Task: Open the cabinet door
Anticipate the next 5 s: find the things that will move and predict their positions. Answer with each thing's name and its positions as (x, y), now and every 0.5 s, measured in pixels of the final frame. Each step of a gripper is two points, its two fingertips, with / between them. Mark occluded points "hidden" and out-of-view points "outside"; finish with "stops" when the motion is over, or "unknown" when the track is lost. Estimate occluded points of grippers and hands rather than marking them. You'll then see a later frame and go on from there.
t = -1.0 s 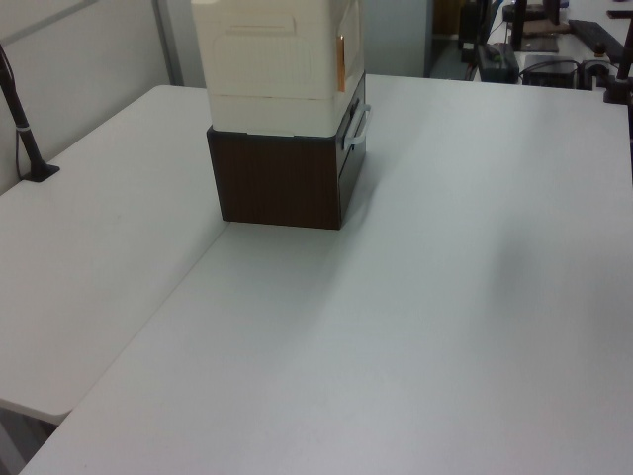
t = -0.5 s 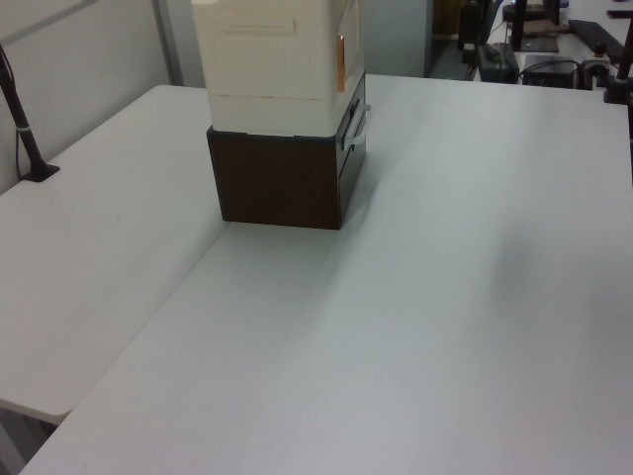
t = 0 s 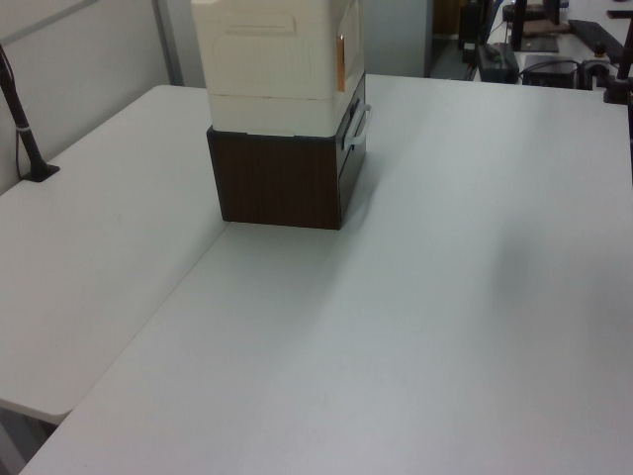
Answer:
gripper: (477, 47)/(468, 65) (480, 42)/(470, 60) (471, 34)/(468, 53) (466, 27)/(463, 49) (453, 29)/(452, 53) (426, 22)/(424, 48) (380, 31)/(369, 43) (362, 31)/(353, 38) (348, 39)/(340, 47) (343, 47)/(335, 54) (336, 50)/(334, 52)

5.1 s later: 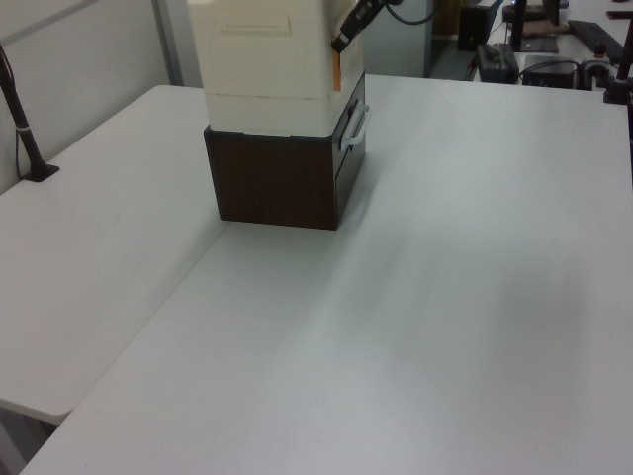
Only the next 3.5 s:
cream cabinet door with copper handle: (346, 42) (353, 42) (371, 40) (394, 32) (412, 21) (416, 15) (413, 11) (411, 10)
gripper: (336, 49)/(334, 52) (343, 50)/(341, 52) (386, 46)/(384, 48) (444, 28)/(435, 38) (497, 2)/(483, 16) outside (488, 29)/(475, 42) (481, 51)/(469, 67)

